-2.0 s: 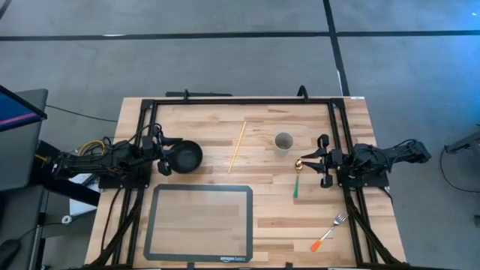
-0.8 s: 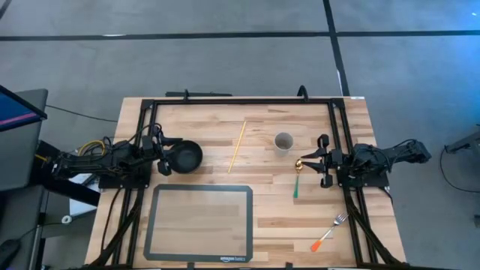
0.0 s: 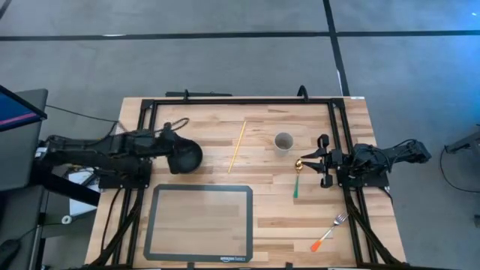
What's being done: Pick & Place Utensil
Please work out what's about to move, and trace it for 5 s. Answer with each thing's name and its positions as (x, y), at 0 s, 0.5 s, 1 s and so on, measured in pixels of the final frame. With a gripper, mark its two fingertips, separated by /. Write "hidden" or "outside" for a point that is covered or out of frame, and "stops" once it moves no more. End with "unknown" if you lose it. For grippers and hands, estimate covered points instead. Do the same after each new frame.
black bowl: (185, 156) (185, 156) (185, 156) (194, 167) (197, 200) (198, 226) (191, 237) (195, 227) stops
robot's left gripper: (195, 143)/(196, 148) (194, 163)/(195, 168) (187, 170)/(188, 175) (192, 175)/(192, 175) (195, 219)/(194, 219) (193, 248)/(193, 248) (185, 255)/(185, 255) (190, 247)/(190, 247) (188, 246)/(188, 249) (191, 248)/(190, 255) (205, 218)/(204, 225)

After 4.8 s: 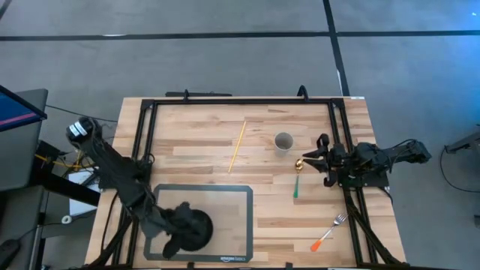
robot's left gripper: (201, 234)/(199, 241) (210, 202)/(209, 209) (217, 186)/(217, 192) (216, 186)/(215, 193) (214, 187)/(214, 193) (215, 186)/(215, 192) stops
robot's right gripper: (303, 160)/(303, 156) (303, 155)/(302, 151) (293, 176)/(292, 172) (279, 200)/(280, 197) (313, 240)/(315, 239) (324, 232)/(327, 231) (325, 240)/(327, 238) (329, 239)/(329, 235) (327, 230)/(326, 226) stops

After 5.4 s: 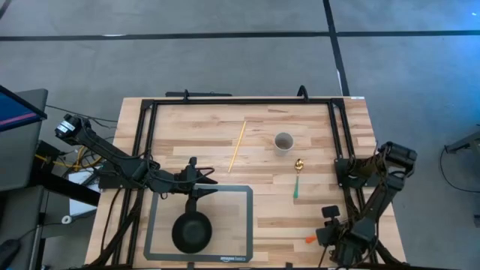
black bowl: (192, 232) (192, 232) (192, 232) (192, 232) (195, 229) (198, 225) (201, 221) (201, 221) (197, 224) (193, 227) (201, 223)
orange-handled fork: (329, 229) (316, 225) (266, 205) (225, 199) (211, 205) (203, 215) (196, 224) stops
robot's left gripper: (218, 183)/(218, 190) (218, 183)/(218, 190) (217, 186)/(217, 193) (195, 200)/(192, 208) (170, 221)/(167, 228) (163, 229)/(163, 234) (172, 226)/(172, 231) (173, 226)/(173, 231) (172, 228)/(171, 234) (173, 216)/(171, 222) (175, 208)/(173, 215)
robot's right gripper: (324, 231)/(323, 228) (312, 230)/(312, 230) (263, 204)/(263, 203) (221, 196)/(221, 196) (195, 216)/(195, 215) (186, 225)/(186, 225) stops

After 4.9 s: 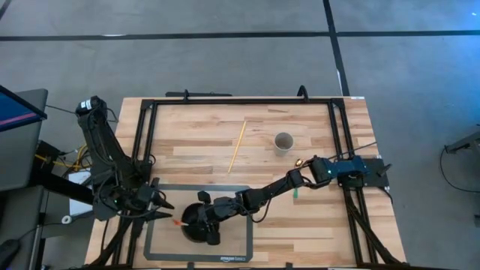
black bowl: (200, 223) (202, 223) (199, 227) (195, 231) stops
orange-handled fork: (194, 227) (196, 227) (191, 231) (185, 235) stops
gold spoon with green handle: (298, 178) (298, 178) (298, 178) (298, 178) (298, 178) (298, 178) (298, 178) (298, 178) (297, 178) (293, 180) (266, 202)
robot's left gripper: (174, 209)/(172, 216) (174, 212)/(171, 218) (174, 212)/(171, 218) (174, 212)/(171, 218) (174, 210)/(172, 217) (175, 208)/(173, 215) (176, 204)/(175, 211) (178, 196)/(177, 202) (180, 180)/(181, 186) stops
robot's right gripper: (188, 227)/(188, 227) (188, 226)/(188, 226) (189, 229)/(188, 225) (189, 229)/(188, 225) (188, 228)/(187, 225) (198, 221)/(197, 216) (255, 179)/(256, 174) (293, 177)/(296, 176) (296, 177)/(299, 176) (294, 180)/(295, 180) (260, 199)/(260, 199)

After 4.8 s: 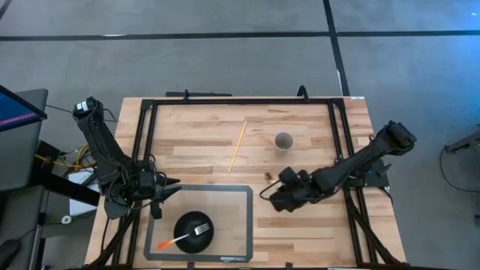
gold spoon with green handle: (280, 188) (239, 228) (224, 229) (209, 229) (209, 229) (209, 229) (209, 229) (208, 229) (206, 230) stops
robot's left gripper: (181, 181)/(181, 187) (181, 181)/(181, 187) (181, 182)/(181, 188) (181, 186)/(182, 192) (183, 222)/(182, 228) (183, 223)/(182, 229) (179, 225)/(178, 230) (179, 226)/(179, 228) stops
robot's right gripper: (278, 190)/(278, 190) (233, 227)/(233, 227) (210, 228)/(210, 228) (207, 232)/(207, 232) (206, 232)/(206, 232) (207, 232)/(207, 232) (207, 233)/(207, 232) (207, 232)/(207, 232) (205, 231)/(206, 227) (203, 230)/(203, 226) (202, 235)/(200, 232)

